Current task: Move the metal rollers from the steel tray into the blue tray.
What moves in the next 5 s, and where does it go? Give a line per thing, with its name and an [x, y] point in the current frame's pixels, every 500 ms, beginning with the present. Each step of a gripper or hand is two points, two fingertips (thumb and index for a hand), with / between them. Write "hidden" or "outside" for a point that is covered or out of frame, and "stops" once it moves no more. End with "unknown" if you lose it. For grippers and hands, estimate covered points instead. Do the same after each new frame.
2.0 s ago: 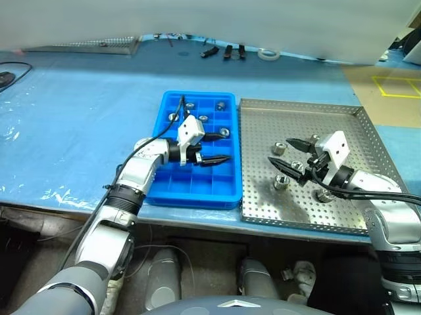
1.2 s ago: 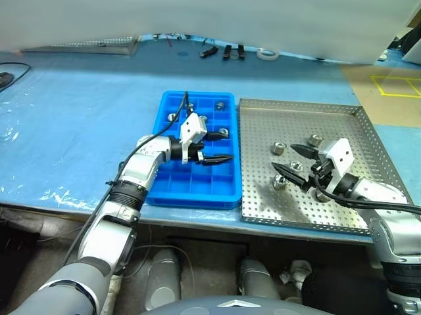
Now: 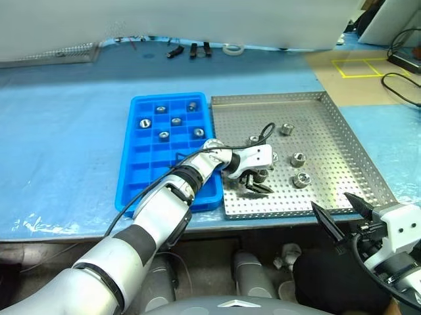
metal roller: [261, 175] [252, 175] [234, 164] [212, 149] [189, 135] [182, 140] [178, 143] [175, 144] [160, 148] [144, 153] [131, 159]
metal roller: [272, 159] hidden hidden hidden hidden hidden hidden hidden [290, 166] [274, 159] [261, 157]
metal roller: [302, 180] [293, 177] [305, 184] [320, 194] [335, 203] hidden hidden [334, 203] hidden [298, 178] [292, 175]
metal roller: [254, 142] [245, 140] hidden hidden hidden hidden hidden hidden [274, 147] hidden hidden
metal roller: [298, 159] [289, 156] hidden hidden hidden hidden hidden hidden [318, 170] [300, 161] [287, 155]
metal roller: [287, 129] [277, 127] [292, 133] [310, 140] [328, 147] [329, 147] [328, 146] [328, 146] [309, 138] [289, 131] [274, 126]
left gripper: [274, 192]/[273, 168] [266, 189]/[264, 171] [249, 173]/[245, 160] [228, 155]/[222, 142] [207, 136]/[199, 125] [196, 139]/[188, 130] [189, 140]/[182, 133] [203, 133]/[189, 116] [266, 129]/[254, 112] [275, 149]/[268, 129] [275, 162]/[270, 141]
right gripper: [311, 201]/[344, 193] [309, 199]/[341, 190] [287, 188]/[314, 175] [261, 176]/[280, 158] [235, 164]/[247, 140] [230, 165]/[241, 142] [230, 169]/[241, 146] [241, 161]/[256, 140] [276, 169]/[301, 154] [293, 179]/[323, 168] [300, 185]/[332, 175]

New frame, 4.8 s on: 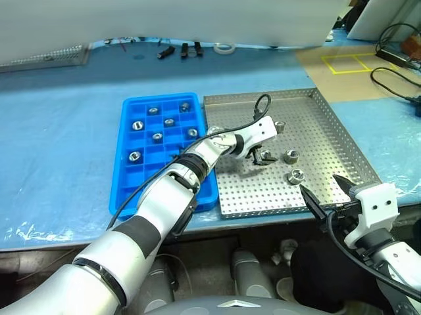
metal roller: [135, 157] [126, 162] [123, 164] [123, 164] [130, 161] hidden [182, 143] [181, 143] [181, 143] [160, 151] [134, 161]
metal roller: [265, 156] [255, 159] [251, 160] [257, 151] [248, 125] [194, 133] [170, 162] [170, 175] [169, 181] [152, 191] [131, 203]
metal roller: [296, 177] [287, 173] [282, 170] [283, 171] [287, 173] [337, 208] hidden hidden [335, 208] [317, 196] [293, 180]
metal roller: [291, 157] [281, 153] [276, 151] [277, 151] [282, 154] hidden hidden hidden hidden hidden hidden
metal roller: [278, 127] [267, 125] [261, 123] [262, 123] [268, 125] [335, 150] [335, 151] [334, 151] [333, 151] [308, 142] [277, 130]
left gripper: [278, 159]/[272, 138] [271, 165]/[265, 145] [264, 164]/[260, 151] [270, 157]/[266, 144] [264, 131]/[259, 117] [210, 135]/[200, 123] [184, 166]/[175, 154] [182, 170]/[169, 150] [194, 156]/[180, 133] [227, 155]/[216, 133] [259, 165]/[252, 143]
right gripper: [300, 184]/[333, 175] [299, 187]/[332, 176] [298, 185]/[332, 174] [289, 175]/[321, 162] [270, 158]/[295, 138] [224, 154]/[234, 130] [213, 161]/[220, 136] [214, 162]/[222, 137] [226, 154]/[237, 129] [269, 166]/[292, 149] [316, 188]/[351, 179]

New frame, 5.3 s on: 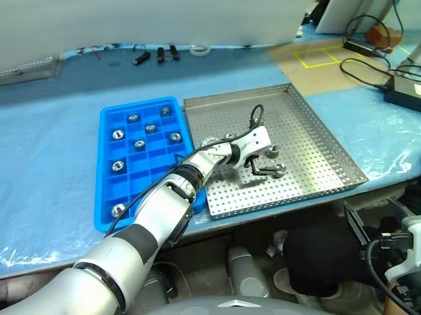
metal roller: [118, 167] [103, 178] [96, 184] [93, 186] [95, 184] [132, 169] [176, 150] hidden hidden hidden hidden
metal roller: [119, 211] [109, 224] [104, 230] [101, 233] [103, 232] [133, 213] [170, 191] [181, 182] [176, 181] [169, 182] [164, 184]
metal roller: [279, 171] [265, 165] [260, 164] [258, 164] [263, 160] [243, 146] [211, 138] [201, 148] [200, 158] [194, 165] [189, 165]
metal roller: [230, 139] [216, 139] [209, 139] [206, 139] [208, 138] hidden hidden hidden hidden [289, 153] [283, 152]
metal roller: [258, 123] [242, 121] [235, 121] [231, 120] [233, 120] [277, 135] [330, 152] [349, 158] hidden hidden hidden
left gripper: [278, 171]/[274, 148] [279, 174]/[272, 152] [274, 177]/[268, 156] [268, 175]/[264, 159] [274, 168]/[269, 153] [255, 154]/[247, 139] [223, 144]/[213, 131] [218, 147]/[208, 133] [231, 142]/[220, 124] [243, 137]/[232, 116] [246, 145]/[236, 123]
right gripper: [344, 201]/[387, 198] [340, 202]/[383, 198] [343, 204]/[387, 201] [339, 201]/[382, 197] [324, 192]/[362, 182] [284, 172]/[314, 157] [244, 155]/[262, 135] [237, 149]/[253, 129] [259, 141]/[279, 129] [279, 139]/[302, 134] [276, 139]/[300, 137]
human hand: outside outside [336, 303]/[342, 314] [347, 305]/[353, 314] [347, 305]/[353, 314] outside outside outside outside outside outside

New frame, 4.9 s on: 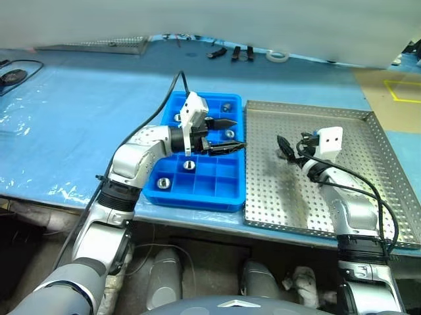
metal roller: [164, 184] [162, 184] [162, 184] [161, 183] [168, 181] [169, 180] [165, 182] [156, 186] stops
metal roller: [189, 165] [188, 165] [188, 165] [187, 165] [193, 164] [194, 164] [190, 165] [180, 166] stops
metal roller: [284, 152] [283, 151] [275, 150] [251, 136] [214, 139] [213, 144] [212, 148] hidden hidden hidden [199, 150]
metal roller: hidden [331, 177] [331, 177] hidden [338, 183] [339, 184] hidden [317, 171] [316, 169] [306, 163] [267, 141]
metal roller: hidden [321, 144] [320, 144] [320, 144] [330, 149] [331, 150] [325, 147] [310, 140] [308, 139] [308, 140] [311, 141]
left gripper: [247, 144]/[237, 123] [242, 148]/[233, 125] [235, 151]/[227, 129] [215, 149]/[205, 128] [199, 146]/[185, 127] [206, 145]/[191, 126] [224, 148]/[212, 127] [248, 156]/[239, 134] [252, 157]/[244, 135] [247, 157]/[240, 135] [232, 157]/[224, 135]
right gripper: [277, 135]/[302, 134] [270, 152]/[291, 148] [260, 146]/[281, 143] [238, 136]/[253, 128] [203, 143]/[214, 131] [214, 140]/[226, 125] [246, 140]/[264, 126] [287, 159]/[311, 152] [301, 168]/[323, 163] [296, 166]/[313, 160] [259, 146]/[274, 137]

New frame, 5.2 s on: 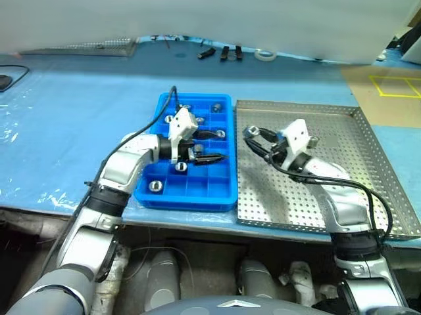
metal roller: [156, 186] [169, 181] [175, 179] [172, 179] [161, 183] [157, 184] [157, 184] [157, 184] [158, 183] [166, 181] [175, 178]
metal roller: [181, 167] [195, 164] [201, 163] [198, 163] [186, 165] [182, 165] [182, 165] [182, 165] [182, 165] hidden [201, 162]
metal roller: [199, 150] [214, 149] [220, 148] [217, 148] hidden hidden hidden hidden hidden [211, 148] [221, 148]
metal roller: [251, 133] [220, 154] [215, 176] [211, 185] [201, 185] [197, 186] [197, 186] [197, 186] [198, 186] [206, 185] [215, 184]
metal roller: [312, 142] [331, 151] [339, 154] [335, 152] hidden hidden hidden hidden hidden [249, 137] [237, 161]
left gripper: [226, 156]/[218, 135] [204, 159]/[191, 140] [201, 160]/[187, 141] [213, 157]/[200, 137] [239, 153]/[229, 131] [244, 154]/[235, 132] [243, 155]/[234, 133] [241, 156]/[231, 134] [227, 158]/[217, 137] [205, 171]/[195, 149] [202, 185]/[192, 162]
right gripper: [244, 138]/[258, 128] [217, 162]/[224, 148] [213, 182]/[218, 163] [228, 162]/[239, 143] [271, 125]/[294, 120] [290, 129]/[314, 125] [294, 133]/[314, 129] [296, 136]/[313, 132] [277, 133]/[293, 128] [240, 142]/[254, 134] [230, 164]/[241, 150]

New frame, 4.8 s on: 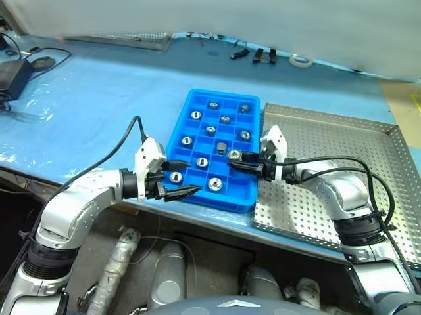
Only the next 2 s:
metal roller: [176, 177] [174, 179] [172, 179] [162, 182] [160, 182]
metal roller: [202, 162] [201, 163] [198, 163] [187, 164] [186, 165]
metal roller: [222, 148] [220, 148] [216, 148] [205, 148] [204, 148]
metal roller: [215, 184] [214, 184] [211, 184] [201, 185] [200, 185]
metal roller: [235, 156] [239, 169] [231, 167] [220, 166] [219, 166]
left gripper: [201, 188]/[191, 164] [203, 181]/[193, 158] [207, 139]/[195, 119] [216, 147]/[205, 129] [216, 149]/[206, 132]
right gripper: [228, 163]/[237, 152] [234, 164]/[246, 148] [269, 132]/[287, 121] [279, 144]/[301, 137] [280, 144]/[303, 138]

